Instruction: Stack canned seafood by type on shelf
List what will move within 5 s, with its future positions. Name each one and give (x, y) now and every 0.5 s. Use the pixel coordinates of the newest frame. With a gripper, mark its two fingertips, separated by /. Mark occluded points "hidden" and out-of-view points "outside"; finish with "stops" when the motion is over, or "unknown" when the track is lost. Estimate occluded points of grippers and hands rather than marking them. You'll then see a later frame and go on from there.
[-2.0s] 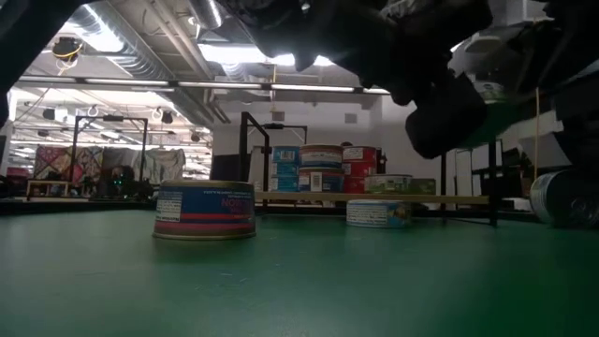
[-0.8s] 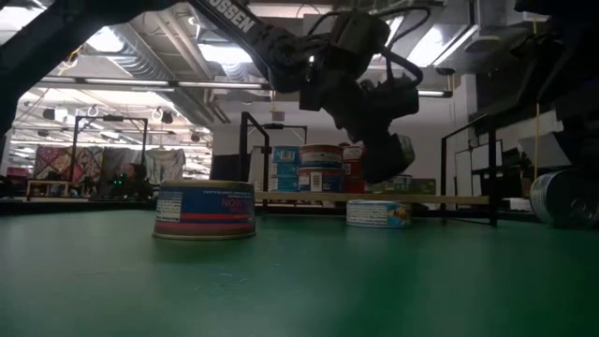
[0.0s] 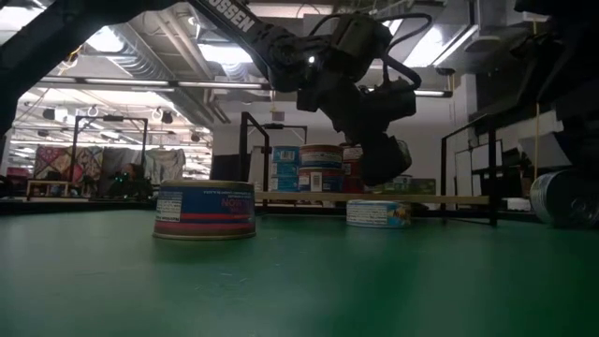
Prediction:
robot's left gripper: (390, 151)/(395, 164) (389, 151)/(395, 164) (387, 151)/(395, 169) (389, 147)/(395, 171) (392, 142)/(400, 166) (389, 143)/(398, 164) (391, 146)/(404, 164) (390, 148)/(402, 166) (405, 127)/(419, 146) (403, 80)/(415, 96) (365, 91)/(370, 105)

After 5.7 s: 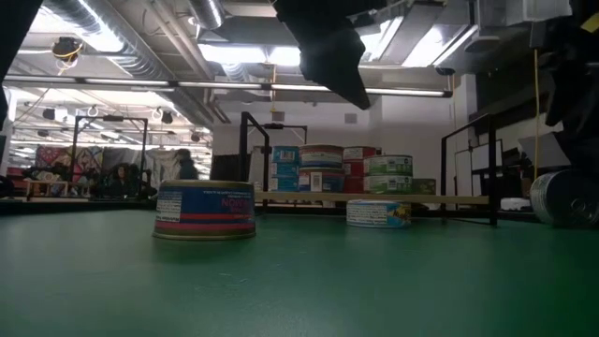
green can with silver pull-tab lid: (565, 198) (565, 198) (565, 198) (565, 198) (565, 198) (565, 198) (565, 198) (565, 198) (565, 199) (564, 199) (562, 180)
robot's right gripper: (592, 131)/(558, 123) (592, 145)/(564, 136) (580, 151)/(562, 144) (585, 173)/(566, 163) (581, 176)/(562, 165) (558, 171)/(531, 163) (583, 179)/(544, 170) (575, 183)/(540, 176) (582, 186)/(554, 183) (584, 190)/(562, 187) outside/(582, 184)

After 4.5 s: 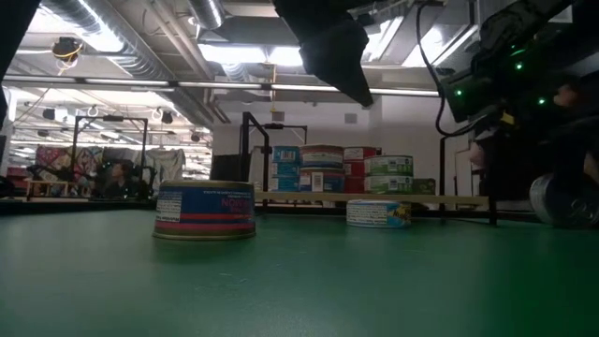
green can with silver pull-tab lid: (564, 199) (562, 180) (560, 160) (531, 132) (486, 104) (449, 102) (413, 99) (395, 109) (404, 134) (409, 145) (416, 156)
robot's right gripper: (584, 190)/(562, 187) outside/(582, 184) (597, 146)/(584, 151) (537, 115)/(528, 122) (501, 86)/(492, 93) (452, 91)/(444, 96) (425, 97)/(421, 102) (403, 99)/(401, 105) (410, 125)/(410, 132) (418, 135)/(418, 144) (423, 145)/(422, 154)

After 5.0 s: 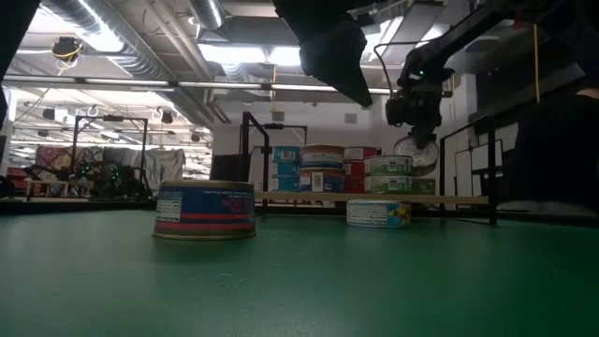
robot's right gripper: (423, 145)/(422, 154) (422, 150)/(422, 158) (423, 151)/(422, 160) (423, 153)/(422, 161) (426, 162)/(426, 172) stops

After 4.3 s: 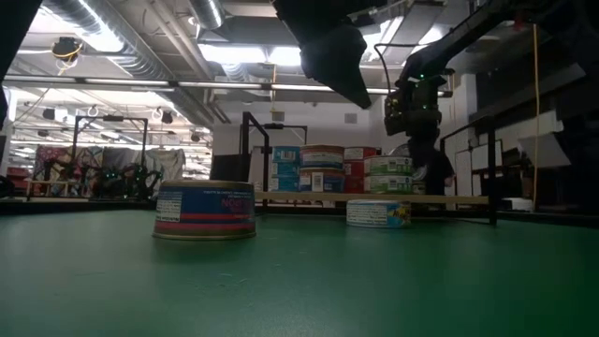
green can with silver pull-tab lid: (406, 164) (405, 160) (403, 157) (401, 153) (402, 154) (402, 155) (402, 158) (402, 160) (401, 161) stops
robot's left gripper: (362, 94)/(368, 107) (362, 94)/(368, 106) (362, 94)/(368, 107) (362, 94)/(368, 107) (362, 94)/(368, 106) (364, 95)/(370, 107) (364, 95)/(370, 107) (381, 78)/(392, 88) (394, 95)/(411, 98) (382, 120)/(399, 125) (385, 119)/(401, 124)

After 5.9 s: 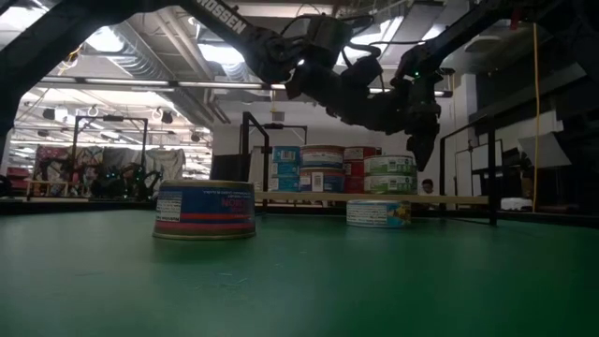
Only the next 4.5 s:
blue and pink salmon can: (205, 210) (205, 210) (205, 210) (205, 210) (205, 210) (205, 210) (205, 210) (205, 210) (212, 210) (219, 210)
robot's left gripper: (383, 125)/(400, 130) (394, 113)/(410, 119) (398, 86)/(413, 90) (376, 63)/(381, 65) (284, 68)/(280, 52) (155, 61)/(139, 39) (99, 149)/(85, 153) (143, 190)/(142, 192) (158, 203)/(158, 203) (166, 202)/(166, 202)
robot's right gripper: (426, 160)/(425, 170) (429, 162)/(428, 170) (432, 151)/(430, 158) (411, 87)/(409, 104) (419, 2)/(398, 34) outside (350, 12)/(340, 17) (283, 44)/(282, 44) (247, 136)/(247, 136) (256, 180)/(256, 180)

